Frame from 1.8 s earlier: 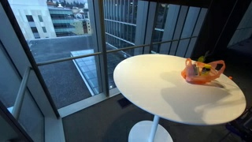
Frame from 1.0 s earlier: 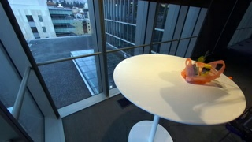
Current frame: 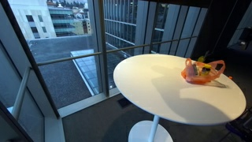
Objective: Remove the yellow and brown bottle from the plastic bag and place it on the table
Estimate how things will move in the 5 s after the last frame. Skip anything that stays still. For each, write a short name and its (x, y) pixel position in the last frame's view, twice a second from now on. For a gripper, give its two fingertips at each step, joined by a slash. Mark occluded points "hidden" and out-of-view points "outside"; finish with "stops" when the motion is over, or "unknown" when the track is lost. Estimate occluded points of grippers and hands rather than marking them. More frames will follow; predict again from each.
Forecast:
gripper: outside/(245, 49) (245, 50)/(227, 51) (242, 49)/(225, 50) (231, 52)/(215, 52) (219, 56)/(205, 54) (214, 59)/(200, 58) (213, 61)/(199, 60) (214, 62)/(200, 61) (215, 63)/(201, 62) (214, 63)/(201, 62) (213, 64)/(199, 63)

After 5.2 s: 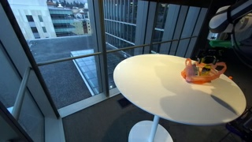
yellow and brown bottle: (205, 72) (205, 72) (205, 72) (205, 72) (205, 72) (205, 72) (205, 72) (204, 72) (203, 71) (202, 70) (203, 66)
gripper: (214, 64)/(200, 63) (216, 65)/(202, 65) (215, 68)/(201, 67) (215, 68)/(201, 67) (213, 67)/(200, 66) (211, 67)/(200, 67) (210, 67)/(200, 66) (209, 67)/(199, 66) (206, 66)/(198, 66) (205, 65)/(199, 65) (207, 60)/(200, 60)

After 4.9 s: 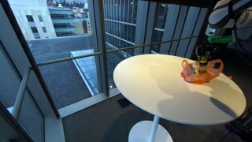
yellow and brown bottle: (203, 66) (203, 63) (205, 63) (208, 63) (208, 64) (203, 67) (197, 72) (191, 78) (185, 84) (184, 87) (185, 87)
gripper: (206, 61)/(200, 61) (207, 57)/(200, 57) (208, 57)/(201, 57) (212, 57)/(205, 57) (212, 58)/(205, 57) (207, 61)/(200, 61) (198, 66)/(192, 66) (191, 71)/(185, 71) (188, 77)/(182, 77) (187, 79)/(182, 79) (188, 80)/(182, 80)

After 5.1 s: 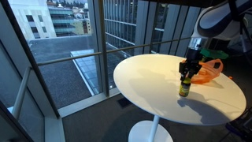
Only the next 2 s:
gripper: (188, 80)/(182, 80) (191, 78)/(180, 77) (194, 72)/(183, 72) (202, 65)/(190, 67) (215, 62)/(202, 64)

